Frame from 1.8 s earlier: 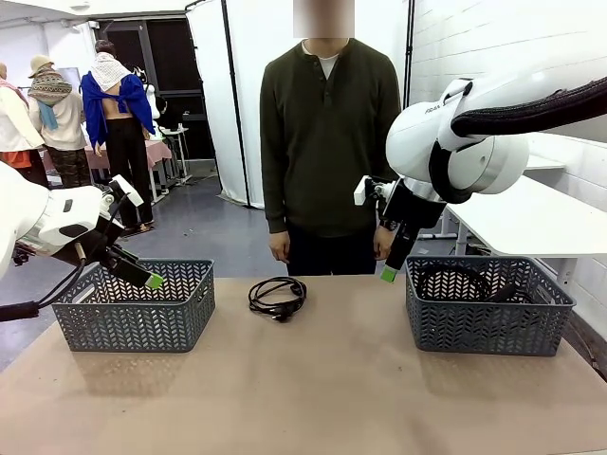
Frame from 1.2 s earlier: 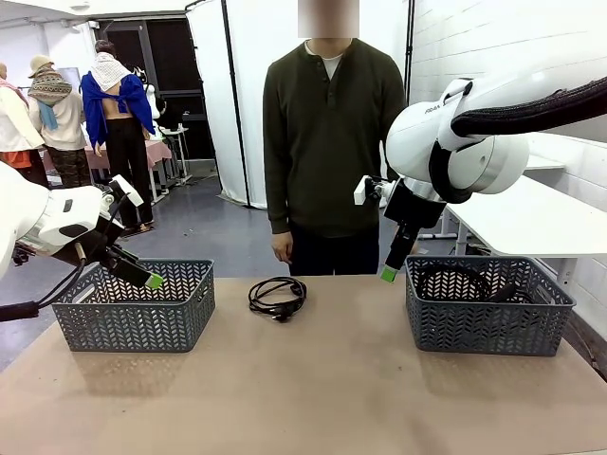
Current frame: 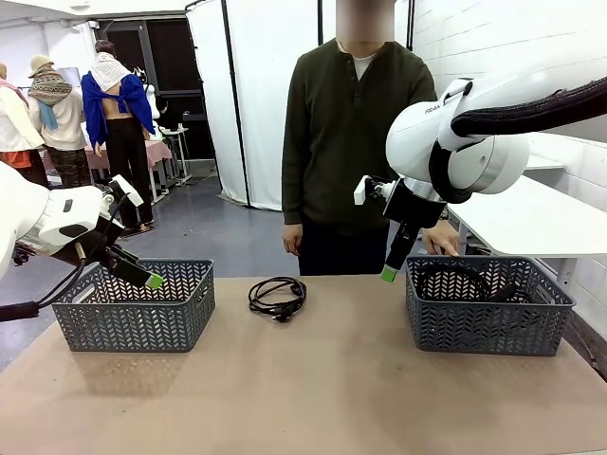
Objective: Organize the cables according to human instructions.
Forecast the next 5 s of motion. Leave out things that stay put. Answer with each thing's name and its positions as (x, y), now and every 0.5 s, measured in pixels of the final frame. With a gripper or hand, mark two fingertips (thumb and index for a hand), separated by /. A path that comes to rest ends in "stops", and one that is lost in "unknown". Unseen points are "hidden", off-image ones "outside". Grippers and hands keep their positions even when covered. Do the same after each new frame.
hand on the left: (298, 250)/(297, 255) (294, 252)/(294, 257) (286, 258)/(286, 262) stops
robot's right gripper: (396, 259)/(385, 279) (396, 259)/(385, 279) (386, 258)/(371, 276) (354, 263)/(325, 272) (333, 264)/(301, 271) (327, 271)/(295, 278) (327, 270)/(295, 277) (331, 269)/(296, 272) (327, 281)/(291, 282) (324, 288)/(290, 286) (326, 294)/(292, 291)

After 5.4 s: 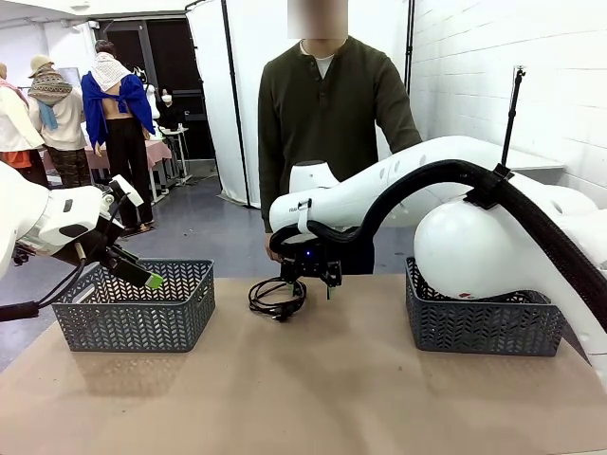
coiled black power cable: (278, 298) (278, 298) (279, 298) (280, 298) (282, 298) (285, 290) (289, 265) (309, 253) (318, 253) (325, 253) (378, 238)
hand on the right: (439, 251)/(458, 256) (439, 251)/(458, 256) (439, 251)/(458, 256) (439, 251)/(458, 256) (439, 251)/(458, 256) (439, 251)/(458, 256) (437, 251)/(457, 256) (436, 251)/(456, 255) (391, 256)/(399, 260) (380, 254)/(384, 258) (378, 252)/(382, 256)
robot's right gripper: (327, 298)/(294, 295) (328, 303)/(295, 299) (325, 306)/(294, 302) (313, 306)/(297, 304) (310, 304)/(304, 303) (314, 294)/(309, 293) (317, 260)/(312, 260) (330, 235)/(326, 237) (336, 234)/(332, 236) (338, 235)/(335, 237) (389, 220)/(387, 222)

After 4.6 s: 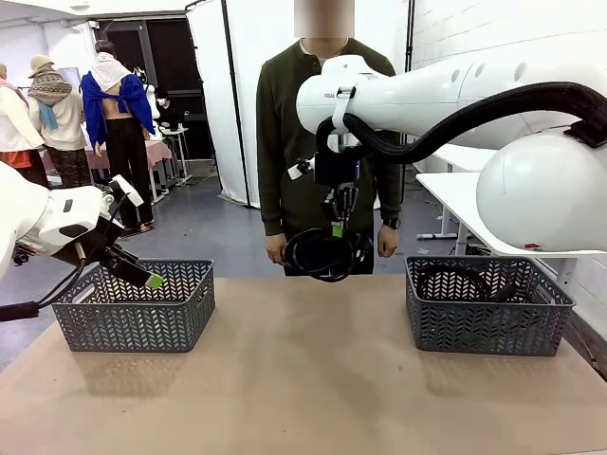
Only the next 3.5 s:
coiled black power cable: (326, 253) (391, 234) (429, 245) (467, 255) (463, 273) (460, 291) (459, 297) (459, 298)
hand on the right: (380, 253)/(384, 257) (377, 252)/(381, 256) (377, 253)/(380, 257) (377, 254)/(379, 258) (376, 255)/(377, 259) (374, 255)/(376, 260) stops
robot's right gripper: (343, 234)/(340, 236) (399, 216)/(397, 218) (442, 216)/(441, 218) (467, 233)/(467, 236) (467, 247)/(467, 250) (467, 249)/(466, 254) (469, 241)/(466, 254) (469, 237)/(465, 254)

